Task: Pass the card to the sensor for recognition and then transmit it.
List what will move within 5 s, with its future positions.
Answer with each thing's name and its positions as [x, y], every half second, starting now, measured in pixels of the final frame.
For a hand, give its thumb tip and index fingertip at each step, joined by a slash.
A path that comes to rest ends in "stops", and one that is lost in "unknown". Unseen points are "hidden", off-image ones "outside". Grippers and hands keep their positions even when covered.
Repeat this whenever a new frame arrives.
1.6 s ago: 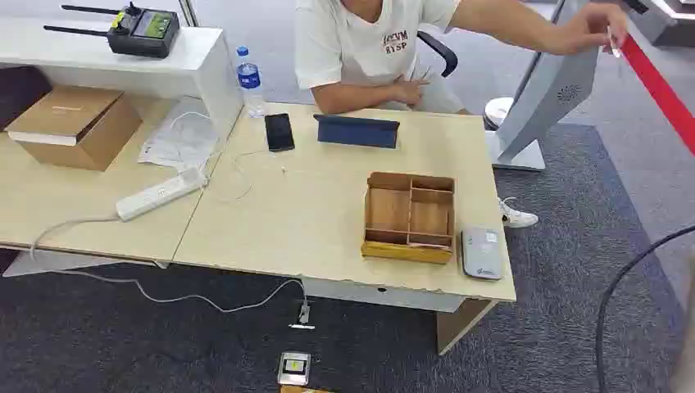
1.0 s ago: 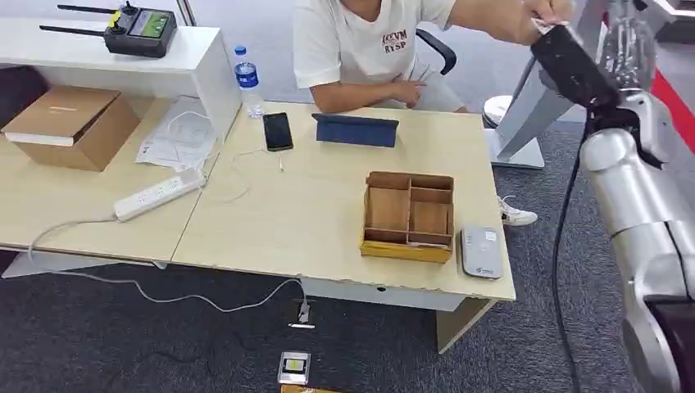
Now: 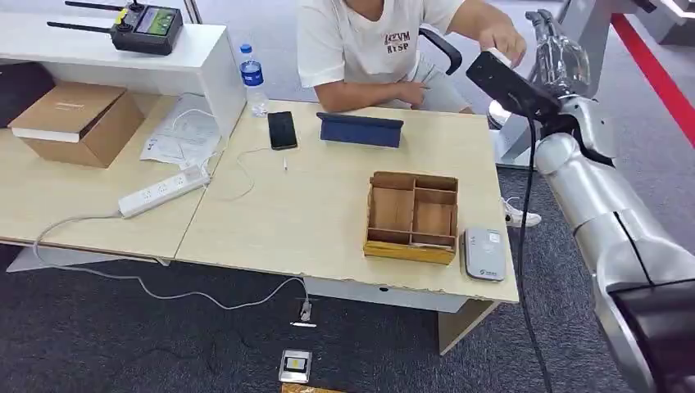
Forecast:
white ID card: [498, 59] [493, 62] [498, 71] [541, 95] [559, 117] [576, 179] [565, 237] [563, 244] [532, 254] [509, 247] [502, 246]
robot hand: [510, 65]/[531, 14] [502, 66]/[520, 32] [503, 72]/[516, 53] [535, 93]/[541, 78] [550, 115]/[555, 101] [569, 180]/[576, 168] [557, 238]/[563, 226] [556, 245]/[561, 235] [525, 255]/[529, 244] [500, 247]/[505, 235] [495, 246]/[499, 234]
human hand on the left: [426, 86]/[420, 106] [423, 88]/[420, 107] [420, 91]/[420, 108] [416, 94]/[420, 109] stops
human hand on the right: [491, 51]/[513, 60] [479, 56]/[480, 71] [470, 66]/[459, 81] [465, 90]/[473, 94] [440, 106]/[449, 111] stops

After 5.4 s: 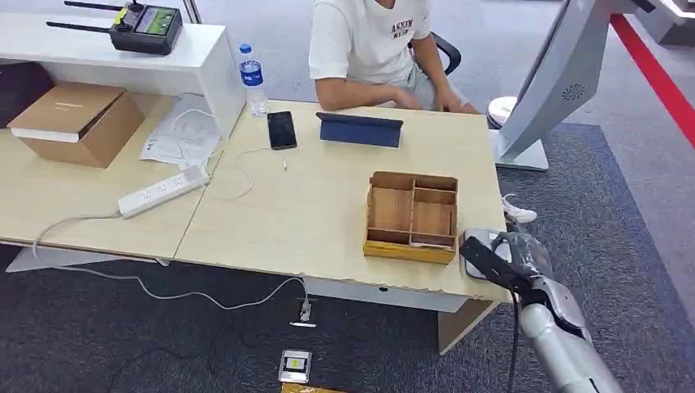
white ID card: [501, 252] [496, 256] [492, 257] [508, 219] [552, 122] [576, 45] [525, 50] [491, 63] [475, 82] [457, 133] [458, 149]
robot hand: [492, 252]/[495, 241] [487, 256]/[490, 245] [483, 258]/[486, 247] [498, 220]/[502, 208] [539, 124]/[544, 109] [561, 49]/[568, 31] [513, 53]/[517, 37] [482, 66]/[487, 51] [466, 76]/[478, 52] [452, 81]/[485, 26] [493, 50]/[514, 17]
human hand on the right: [443, 106]/[453, 112] [443, 106]/[453, 112] [443, 106]/[453, 112] [450, 96]/[461, 104] [468, 68]/[482, 84] [484, 47]/[500, 67] [491, 51]/[507, 61] [469, 63]/[484, 71] [461, 82]/[473, 89] [461, 119]/[472, 124] [474, 121]/[486, 126]

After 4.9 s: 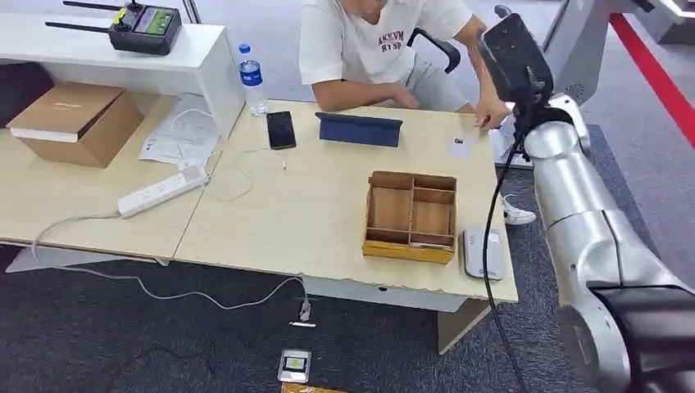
robot hand: [481, 43]/[500, 10] [543, 78]/[572, 46] [499, 175]/[534, 122] [464, 232]/[486, 183] [445, 246]/[462, 194] [432, 245]/[445, 189] [422, 246]/[430, 189] [421, 259]/[426, 203] [422, 261]/[428, 207] [424, 259]/[432, 207] [426, 258]/[436, 207]
human hand on the right: [478, 124]/[488, 129] [461, 112]/[479, 116] [459, 110]/[482, 113] stops

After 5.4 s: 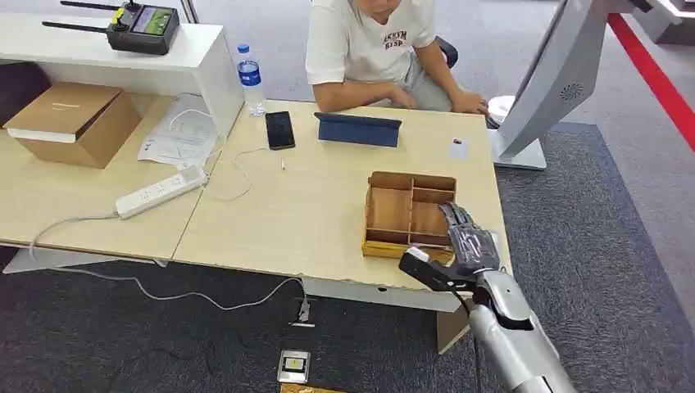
yellow card: [430, 243] [430, 243] [430, 243] [430, 244] [429, 247] [443, 204] [461, 139] [472, 82] [454, 100] [435, 117] [424, 127]
robot hand: [428, 256]/[440, 206] [426, 256]/[436, 208] [426, 256]/[435, 211] [429, 254]/[434, 227] [429, 255]/[430, 241] [442, 212]/[440, 196] [458, 149]/[456, 131] [469, 93]/[468, 74] [455, 97]/[458, 68] [441, 101]/[449, 61] [432, 103]/[443, 58]
human hand on the right: [460, 110]/[485, 111] [460, 110]/[485, 111] [460, 110]/[485, 111] [460, 110]/[485, 111] [463, 110]/[489, 107] [445, 91]/[463, 98] [437, 78]/[452, 88] [445, 75]/[465, 78] [435, 95]/[451, 98] [424, 114]/[438, 117] [418, 126]/[430, 129]

